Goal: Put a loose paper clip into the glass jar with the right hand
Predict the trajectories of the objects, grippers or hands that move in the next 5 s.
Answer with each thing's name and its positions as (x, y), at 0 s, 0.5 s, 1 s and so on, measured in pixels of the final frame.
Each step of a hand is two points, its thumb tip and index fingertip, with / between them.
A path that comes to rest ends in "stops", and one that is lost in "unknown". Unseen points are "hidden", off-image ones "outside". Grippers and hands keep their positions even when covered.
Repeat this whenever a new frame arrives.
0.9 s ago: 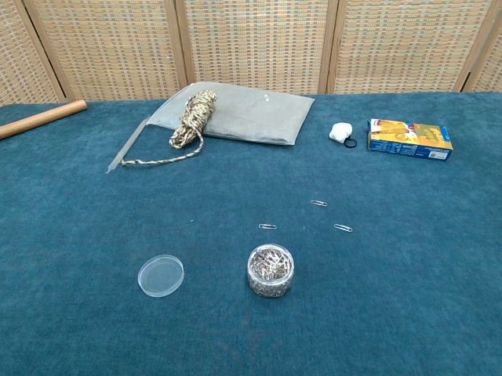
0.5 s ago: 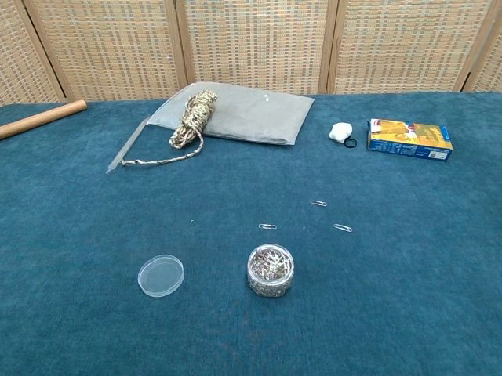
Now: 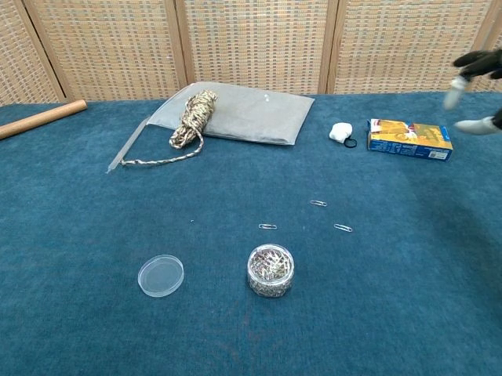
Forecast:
silver paper clip: (318, 204) (318, 204) (318, 204) (318, 204) (318, 204) (319, 206) (307, 197) (277, 213) (257, 248) (264, 260) (267, 265)
silver and black robot hand: (456, 125)/(448, 107) (374, 168)/(369, 154) (330, 195)/(328, 182) (320, 203)/(319, 191) (321, 206)/(320, 196) (322, 207)/(323, 204) (309, 198)/(311, 196) (281, 213)/(280, 211) (261, 247)/(260, 244) (269, 259)/(267, 256) (283, 266)/(265, 249)

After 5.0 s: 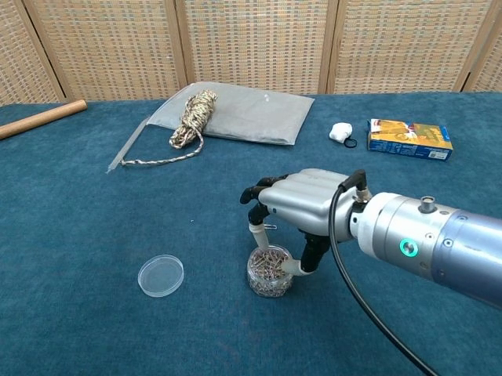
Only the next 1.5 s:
silver and black robot hand: (283, 266)/(265, 249) (299, 211)/(276, 186) outside outside

